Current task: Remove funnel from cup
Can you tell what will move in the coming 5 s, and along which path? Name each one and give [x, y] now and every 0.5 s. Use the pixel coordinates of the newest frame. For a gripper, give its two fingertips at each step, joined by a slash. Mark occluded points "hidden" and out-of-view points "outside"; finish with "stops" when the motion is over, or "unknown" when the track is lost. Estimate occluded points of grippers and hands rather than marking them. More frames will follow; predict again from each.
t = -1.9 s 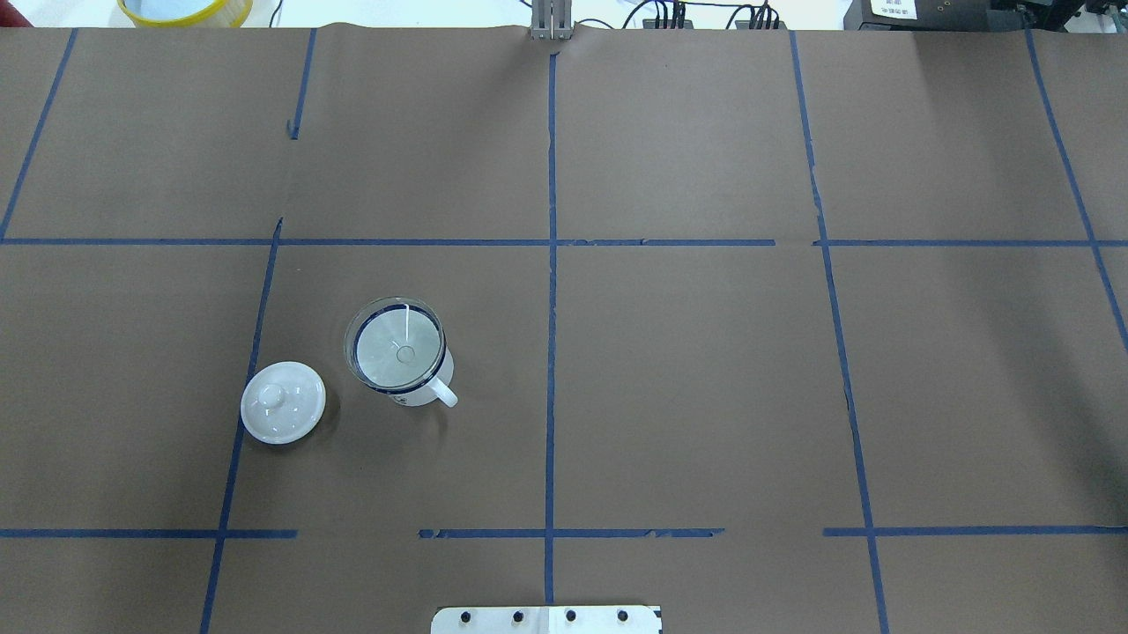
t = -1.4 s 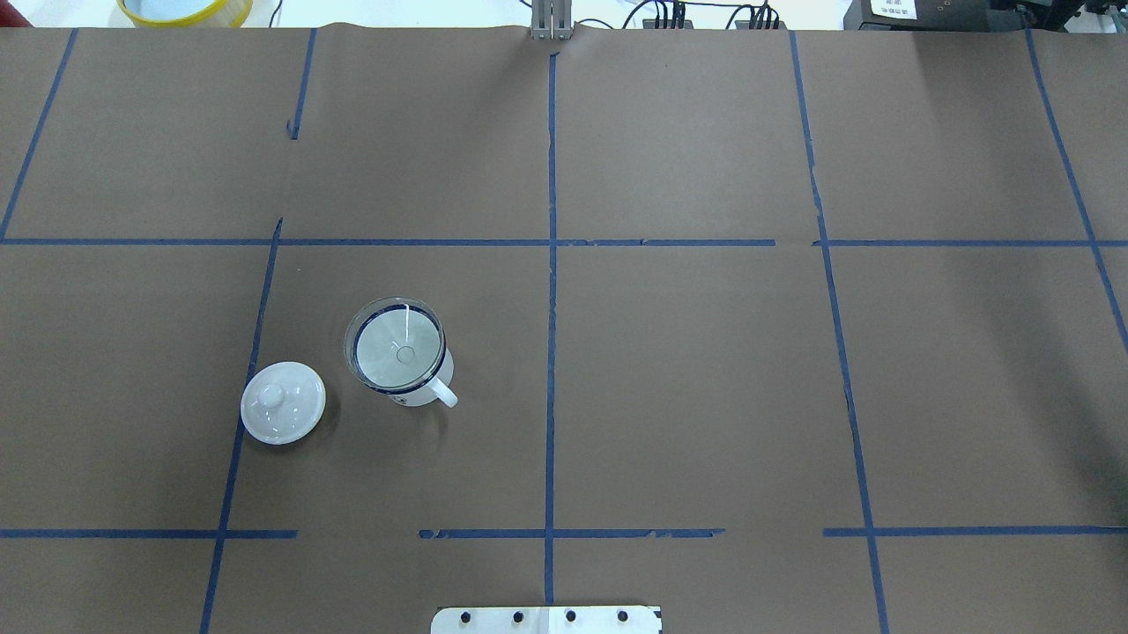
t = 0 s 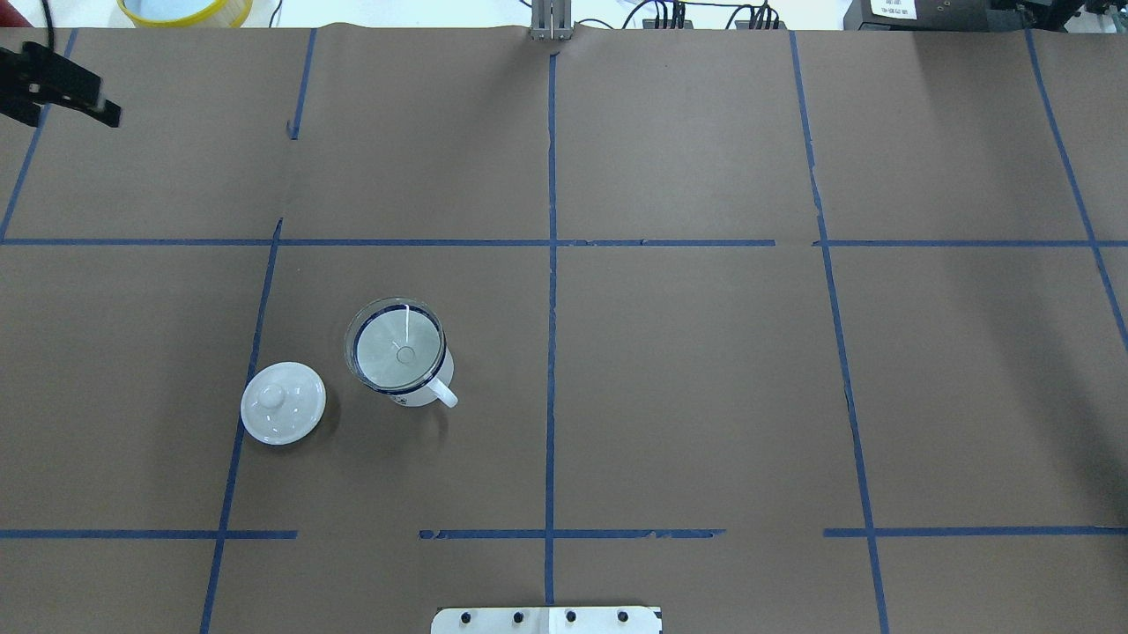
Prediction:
clear glass funnel: [395, 347] [395, 347] [395, 347] [396, 347] [398, 349] [386, 346] [363, 273] [357, 179] [377, 141] [387, 134] [387, 144]
robot's left gripper: [47, 120]/[121, 121] [283, 229]/[357, 214] [386, 323]/[459, 305] [410, 348]/[475, 332] [443, 344]/[451, 343] [435, 339]/[440, 337] [402, 249]/[406, 247] [402, 125]/[405, 121] [396, 72]/[397, 68] [391, 93]/[392, 89] [387, 112]/[392, 96]

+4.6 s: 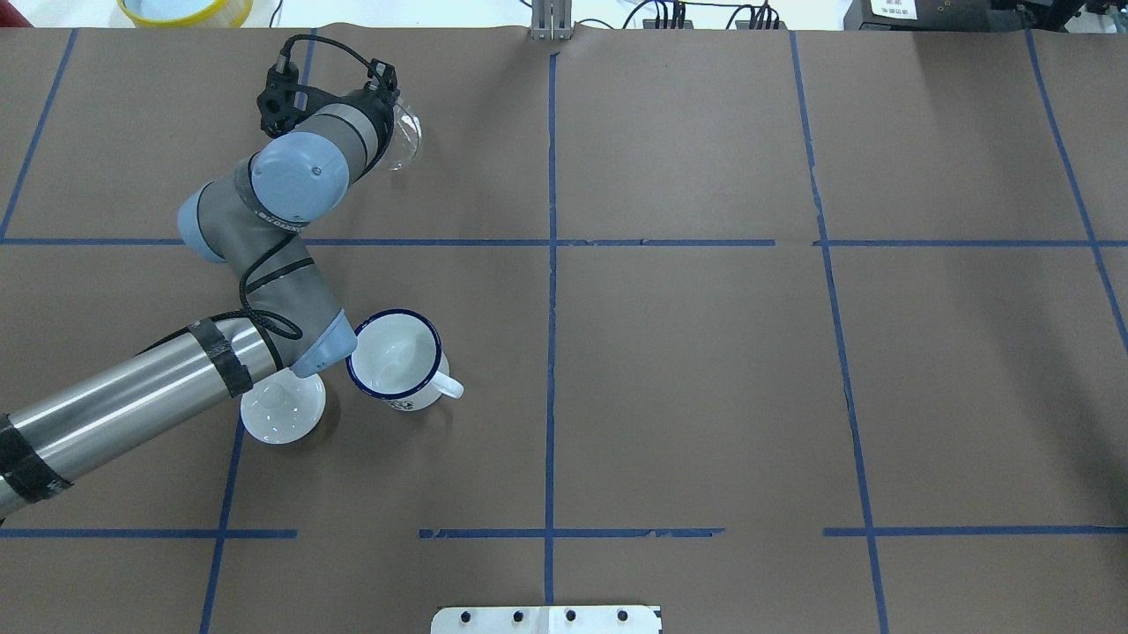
robot's left gripper: [391, 97]/[392, 92] [386, 116]/[393, 92] [366, 134]/[395, 84] [297, 179]/[353, 148] [210, 253]/[280, 257] [204, 337]/[271, 346] [246, 383]/[310, 388] [255, 390]/[320, 394] [246, 393]/[311, 397] [256, 394]/[305, 397] [264, 388]/[290, 390]

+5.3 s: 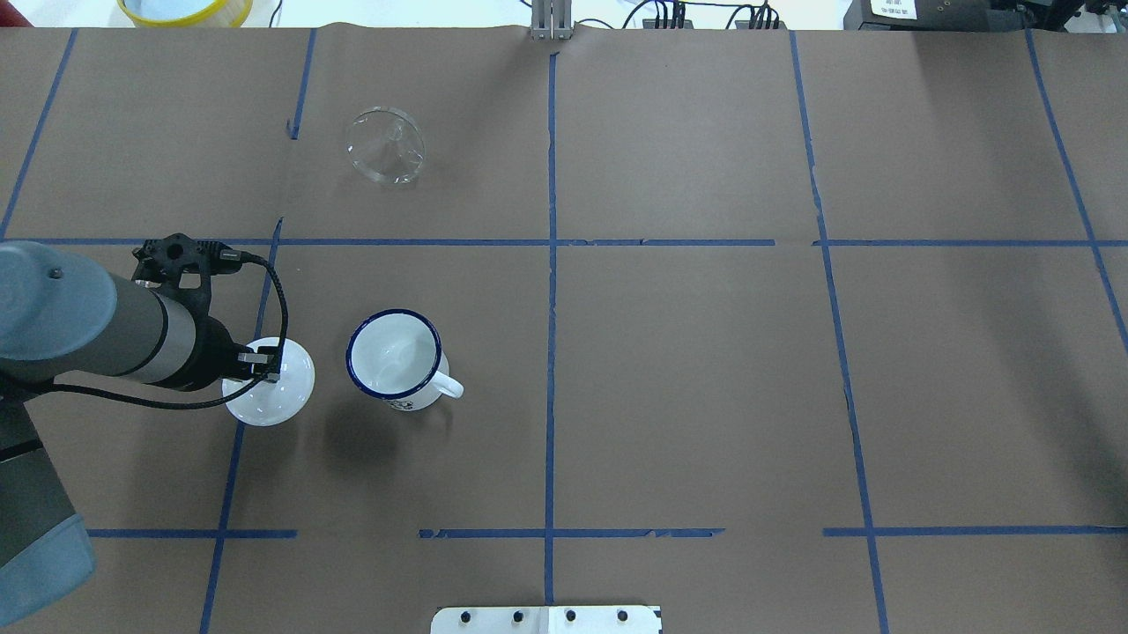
white lid with knob: [268, 380] [320, 353] [371, 336] [382, 338] [385, 342] [387, 349] stops
robot's left gripper: [248, 374]/[276, 375] [296, 342]/[327, 343] [354, 325]/[384, 325] [364, 327]/[393, 327] [365, 330]/[394, 331] [368, 338]/[397, 338] [370, 345]/[399, 345] [369, 346]/[398, 346] [348, 345]/[413, 345] [294, 298]/[370, 307] [60, 193]/[136, 218]

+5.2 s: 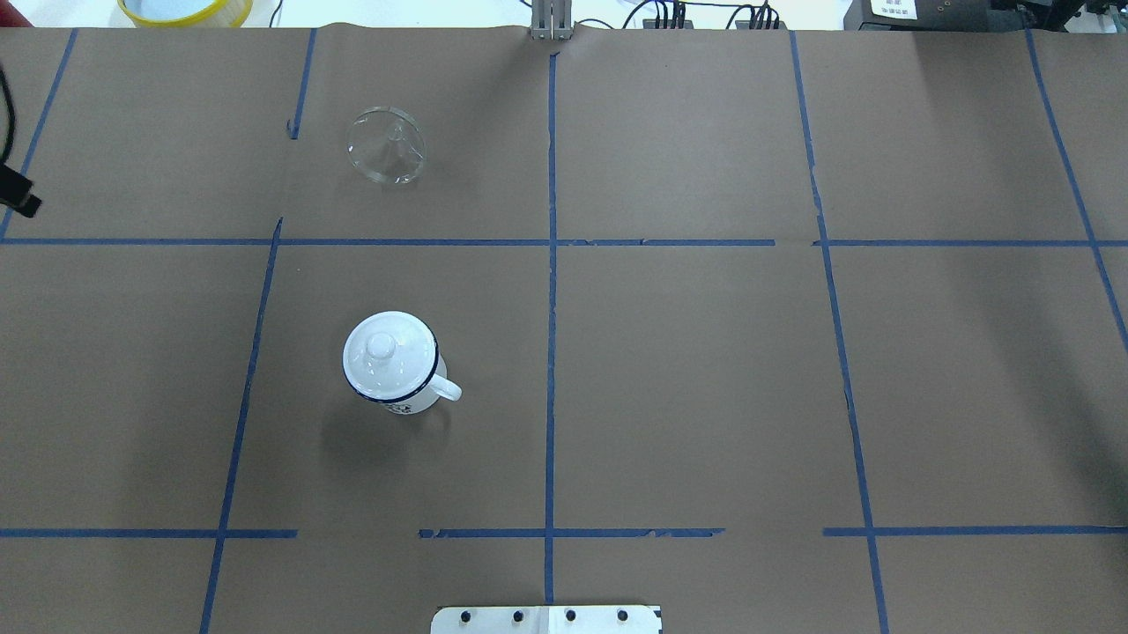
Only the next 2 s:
robot's left gripper: outside/[37, 211] outside outside stops

